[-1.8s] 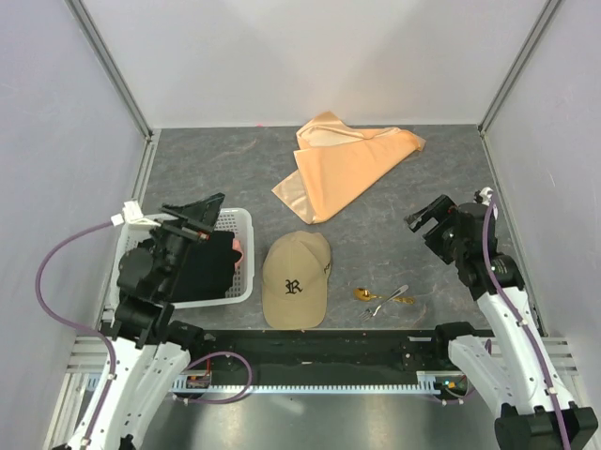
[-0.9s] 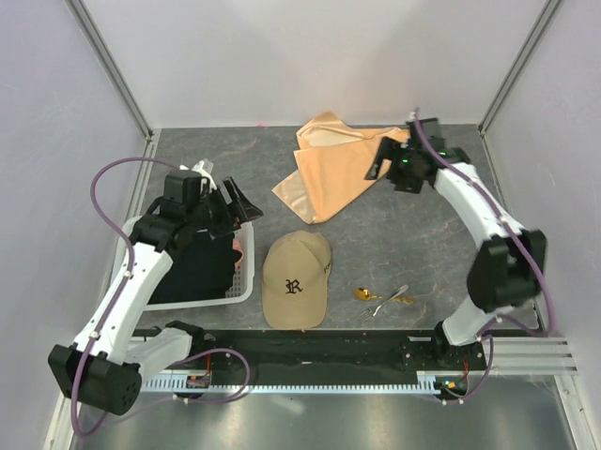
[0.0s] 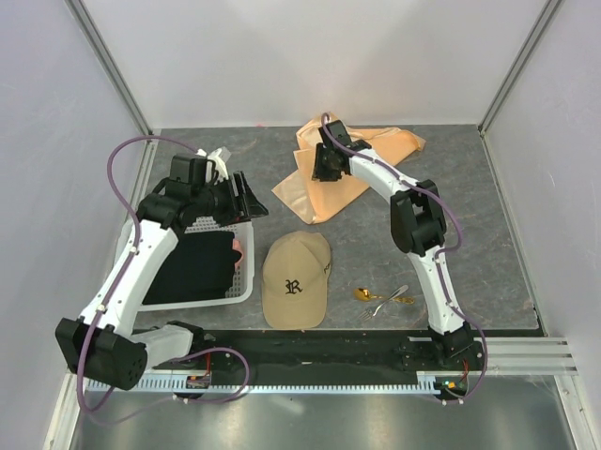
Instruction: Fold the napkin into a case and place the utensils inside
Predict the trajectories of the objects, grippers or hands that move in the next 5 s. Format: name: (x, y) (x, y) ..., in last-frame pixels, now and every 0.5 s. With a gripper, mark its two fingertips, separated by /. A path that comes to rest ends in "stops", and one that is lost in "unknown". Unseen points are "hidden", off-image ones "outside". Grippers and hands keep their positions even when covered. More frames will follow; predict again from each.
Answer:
peach cloth napkin: (342, 168) (359, 178) (364, 186) (368, 191) (368, 191) (368, 191) (368, 191) (368, 191) (368, 192) (365, 190) (356, 188)
robot's left gripper: (250, 217)/(266, 211) (257, 204)/(271, 198) (303, 184)/(313, 181) (314, 187)/(327, 183) (320, 189)/(335, 187) (318, 189)/(329, 188) (317, 190)/(326, 190) (317, 192)/(322, 192) (316, 197)/(318, 197) (326, 189)/(326, 189) (359, 154)/(359, 154)
robot's right gripper: (315, 178)/(321, 179) (351, 197)/(355, 198) (361, 210)/(370, 213) (370, 214)/(384, 219) (379, 239)/(392, 245) (383, 245)/(397, 251) (385, 245)/(399, 251) (389, 244)/(404, 250) (391, 246)/(406, 252) (384, 248)/(400, 253) (362, 246)/(383, 253)

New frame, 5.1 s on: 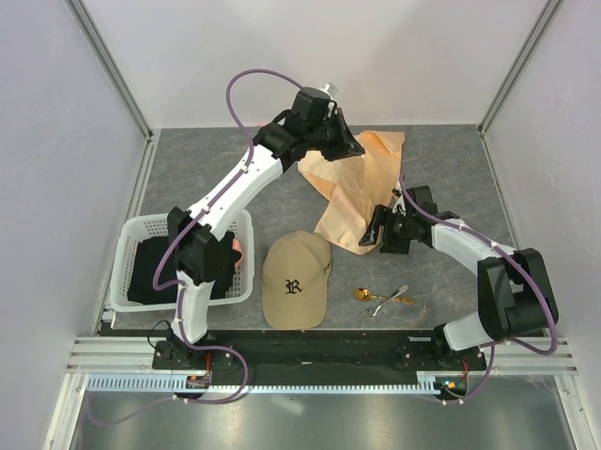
peach cloth napkin: (356, 188) (354, 167) (343, 182) (338, 189) (338, 189) (338, 189) (337, 188) (353, 166) (369, 144) (406, 178) (402, 226)
robot's left gripper: (363, 151)/(363, 151) (343, 132)/(343, 132) (283, 165)/(283, 165) (281, 171)/(281, 171) (284, 172)/(284, 172) (282, 172)/(282, 172) (279, 167)/(279, 167) (268, 137)/(268, 137) (261, 71)/(261, 71) (265, 100)/(265, 100) (346, 118)/(346, 118)
robot's right gripper: (361, 243)/(380, 249) (395, 162)/(395, 162) (339, 232)/(364, 232) (370, 229)/(385, 235) (372, 234)/(383, 236) (369, 235)/(375, 236) (366, 241)/(368, 241) (403, 193)/(403, 193) (495, 131)/(495, 131) outside (503, 128)/(503, 128)

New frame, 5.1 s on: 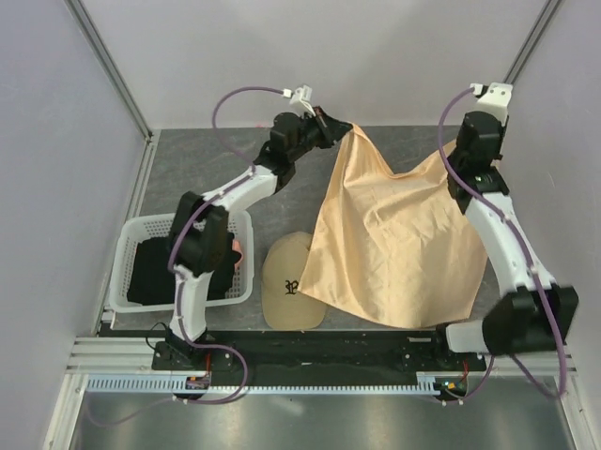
peach cloth napkin: (399, 234) (405, 195) (404, 190) stops
robot's left gripper: (350, 123)/(350, 123) (344, 124)/(344, 124) (330, 126)/(330, 125) (309, 130)/(323, 119) (360, 191)/(369, 188) (347, 226)/(357, 228) (353, 247)/(361, 255) (343, 250)/(350, 262) (338, 244)/(343, 254) (335, 241)/(340, 251) (339, 243)/(341, 245)
robot's right gripper: (500, 130)/(500, 130) (484, 131)/(484, 131) (467, 131)/(470, 131) (454, 118)/(481, 126) (433, 168)/(451, 179) (403, 225)/(415, 232) (435, 217)/(446, 229) (445, 215)/(455, 228) stops

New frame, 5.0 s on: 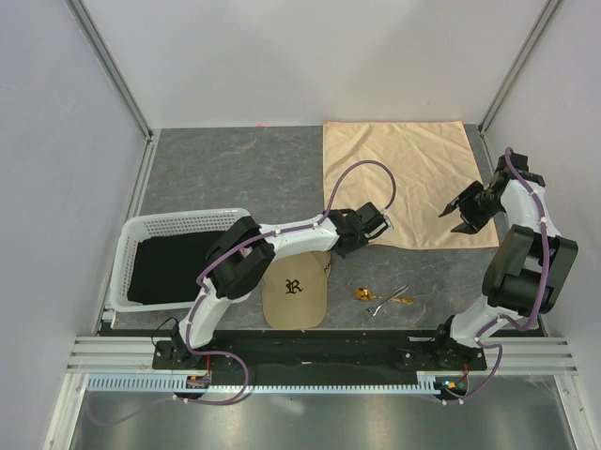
peach cloth napkin: (404, 186) (406, 191) (406, 197) (405, 198) (404, 199) stops
robot's left gripper: (339, 243)/(341, 245) (354, 265)/(354, 265) (356, 273)/(356, 273) (356, 274)/(356, 274) (349, 271)/(349, 271) (352, 269)/(352, 269) (352, 269)/(352, 269) (352, 269)/(352, 269) (343, 268)/(347, 272) (335, 268)/(344, 278) (339, 273)/(346, 282)
robot's right gripper: (441, 216)/(452, 229) (467, 222)/(480, 240) (495, 233)/(499, 238) (499, 240)/(506, 247) (499, 237)/(508, 248) (502, 243)/(511, 254) (502, 245)/(510, 254) (501, 247)/(502, 249) (504, 247)/(504, 247) stops

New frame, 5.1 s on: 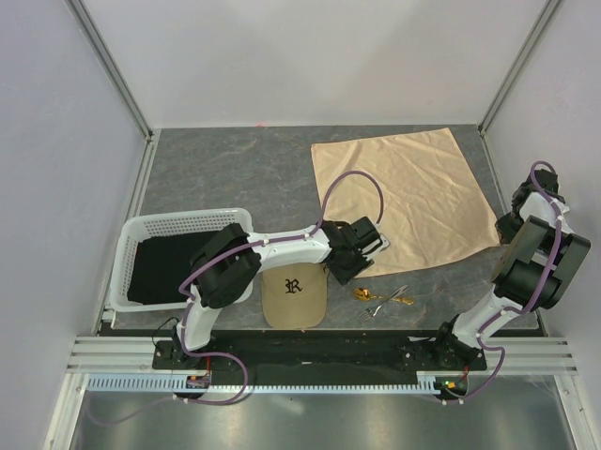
peach cloth napkin: (402, 202) (402, 202) (401, 203) (431, 186) (460, 169) (437, 188) (415, 206) (404, 200) (403, 199) (404, 212) (407, 219)
robot's left gripper: (339, 273)/(346, 282) (341, 273)/(346, 280) (346, 274)/(346, 274) (358, 227)/(358, 227) (350, 155)/(350, 155) (318, 90)/(318, 90) (330, 118)/(330, 118) (333, 144)/(333, 144) (333, 146)/(333, 146) (336, 177)/(336, 177) (343, 217)/(343, 217)
robot's right gripper: (504, 243)/(504, 243) (504, 243)/(504, 243) (502, 238)/(502, 238) (531, 184)/(531, 184) outside outside (503, 121)/(503, 121) (472, 139)/(472, 139) (477, 133)/(477, 133) (494, 168)/(494, 168) (492, 185)/(492, 185)

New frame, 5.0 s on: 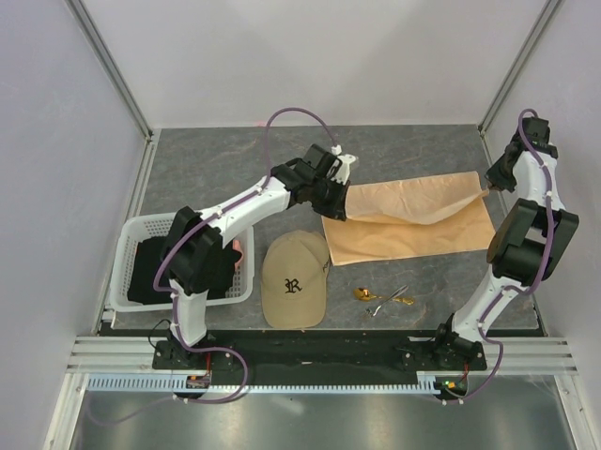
peach cloth napkin: (408, 219) (410, 221) (410, 222) (409, 223) (408, 223) (408, 223) (408, 224) (406, 221) (405, 208) (402, 205) (402, 204)
robot's left gripper: (344, 219)/(344, 219) (337, 240)/(337, 240) (338, 251)/(338, 251) (331, 247)/(342, 254) (356, 220)/(360, 222) (348, 213)/(348, 213) (337, 199)/(337, 199) (329, 196)/(329, 196) (329, 182)/(329, 182) (321, 164)/(324, 163) (328, 167)/(328, 167)
robot's right gripper: (492, 187)/(492, 187) (492, 202)/(492, 202) (487, 214)/(487, 214) (483, 214)/(495, 222) (469, 198)/(483, 207) (461, 191)/(461, 192) (460, 182)/(460, 182) (462, 184)/(462, 184) (460, 174)/(460, 174) (460, 164)/(464, 167) (456, 170)/(463, 176)

